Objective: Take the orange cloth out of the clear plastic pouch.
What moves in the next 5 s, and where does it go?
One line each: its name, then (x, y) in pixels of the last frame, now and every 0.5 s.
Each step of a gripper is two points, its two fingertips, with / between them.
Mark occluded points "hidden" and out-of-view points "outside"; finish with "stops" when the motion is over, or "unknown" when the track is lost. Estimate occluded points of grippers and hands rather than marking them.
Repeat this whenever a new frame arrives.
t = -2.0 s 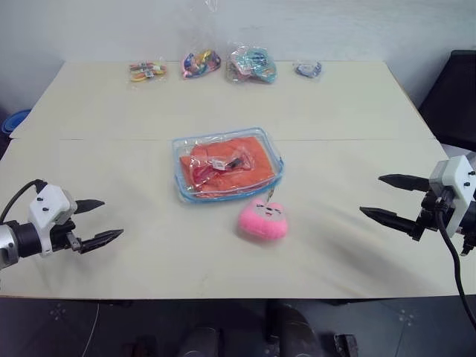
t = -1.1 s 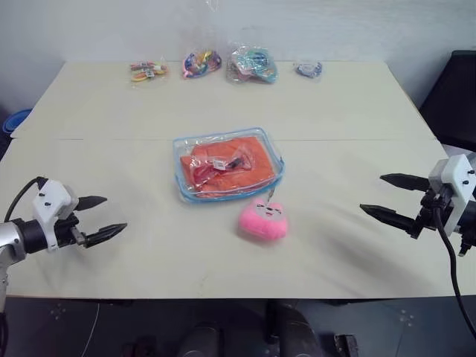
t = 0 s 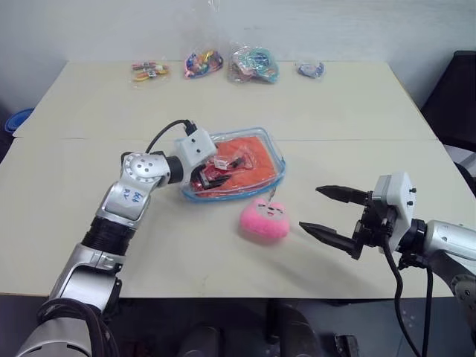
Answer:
red peeler in clear wrapper: (219, 166) (222, 164) (131, 140) (55, 193) (55, 194) (55, 194) (56, 195) (56, 195) (56, 195) (56, 195) hidden
clear pouch with blue trim: (228, 165) (228, 165) (225, 165) (228, 165) (228, 165) (227, 165) (227, 165) (227, 168) (225, 174) stops
orange cloth: (227, 166) (227, 166) (224, 166) (228, 166) (227, 166) (227, 166) (226, 166) (227, 169) (226, 175) stops
pink plush keychain: (263, 220) (263, 220) (261, 219) (263, 220) (263, 220) (263, 220) (263, 220) (263, 222) (264, 226) (267, 229) (267, 230)
left gripper: (222, 152)/(231, 176) (225, 160)/(226, 163) (139, 137)/(141, 139) (57, 191)/(59, 193) (93, 185)/(100, 195) (142, 180)/(147, 200) (190, 175)/(194, 205) (189, 189)/(191, 199) (185, 198)/(185, 201) (181, 197)/(180, 200) (175, 180)/(170, 212)
right gripper: (315, 189)/(299, 222) (317, 187)/(299, 220) (306, 181)/(291, 219) (289, 184)/(280, 225) (294, 187)/(283, 226) (298, 189)/(286, 228) (303, 192)/(289, 230) (303, 194)/(291, 233) (303, 199)/(293, 239) stops

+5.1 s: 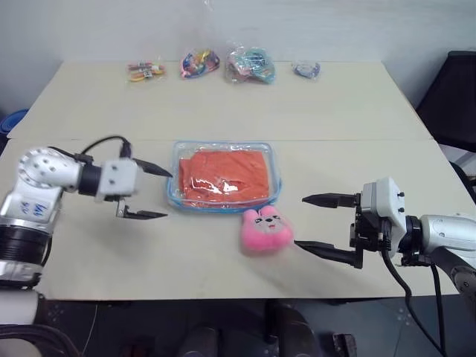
clear pouch with blue trim: (225, 177) (225, 177) (226, 177) (226, 177) (224, 177) (225, 176) (225, 175) (225, 174) (237, 177) (246, 186) (251, 191)
orange cloth: (225, 178) (225, 178) (226, 178) (225, 178) (224, 178) (224, 177) (224, 177) (224, 176) (237, 179) (246, 188) (251, 194)
pink plush keychain: (267, 230) (267, 230) (268, 229) (266, 228) (259, 226) (256, 223) (254, 223) (253, 222) (220, 213) (182, 201) (164, 200)
left gripper: (173, 176)/(168, 215) (237, 176)/(234, 213) (259, 207)/(253, 241) (260, 216)/(256, 241) (247, 219)/(248, 228) (245, 217)/(246, 225) (243, 215)/(244, 224) (241, 214)/(242, 223) (208, 205)/(208, 213) (171, 196)/(172, 202) (155, 194)/(158, 206)
right gripper: (302, 199)/(294, 242) (304, 202)/(296, 242) (307, 203)/(296, 245) (301, 195)/(289, 235) (293, 179)/(281, 215) (281, 178)/(273, 205) (278, 184)/(274, 200) (274, 189)/(275, 195) (286, 199)/(288, 203) (296, 210)/(297, 214) (299, 213)/(298, 225)

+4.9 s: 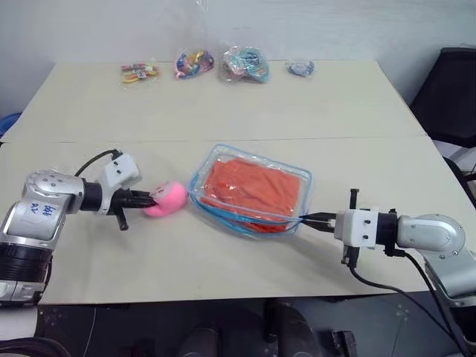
clear pouch with blue trim: (251, 191) (250, 191) (254, 192) (258, 191) (266, 195) (280, 200) (287, 200) (288, 199) stops
orange cloth: (251, 193) (251, 194) (252, 194) (256, 194) (264, 199) (279, 201) (284, 201) stops
pink plush keychain: (164, 199) (164, 201) (168, 201) (171, 201) (172, 204) (181, 211) stops
left gripper: (155, 196)/(158, 203) (153, 187)/(161, 217) (201, 182)/(190, 214) (210, 175)/(202, 198) (219, 188)/(217, 197) (237, 198)/(239, 203) (244, 199)/(247, 204) (247, 201)/(249, 206) stops
right gripper: (298, 216)/(300, 221) (303, 197)/(292, 239) (297, 209)/(286, 252) (300, 211)/(287, 253) (303, 207)/(289, 249) (291, 224)/(288, 236) (300, 219)/(291, 232) (306, 219)/(292, 232) (307, 215)/(288, 236) (308, 209)/(286, 236) (301, 213)/(292, 229)

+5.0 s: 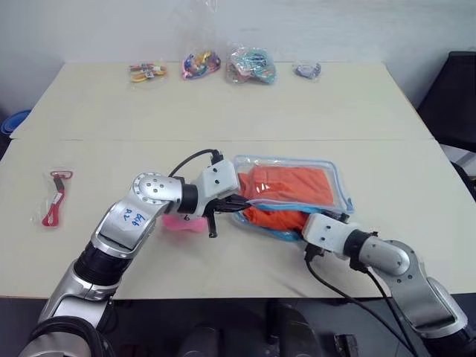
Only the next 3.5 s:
clear pouch with blue trim: (289, 197) (280, 185) (284, 179) (289, 174) (289, 171) (287, 173) stops
orange cloth: (286, 199) (282, 186) (284, 191) (286, 196) (328, 185) (394, 153) (398, 203) (402, 205)
pink plush keychain: (184, 213) (184, 213) (189, 213) (194, 213) stops
left gripper: (248, 200)/(251, 205) (248, 198)/(251, 203) (248, 190)/(251, 195) (248, 182)/(251, 186) (245, 177)/(249, 192) (241, 174)/(246, 208) (245, 182)/(244, 220) (244, 170)/(240, 212)
right gripper: (301, 213)/(292, 229) (296, 206)/(293, 210) (295, 208)/(293, 214) (295, 211)/(294, 218) (353, 179)/(353, 188) (442, 115)/(443, 125) (418, 223)/(414, 231) (439, 213)/(418, 235)

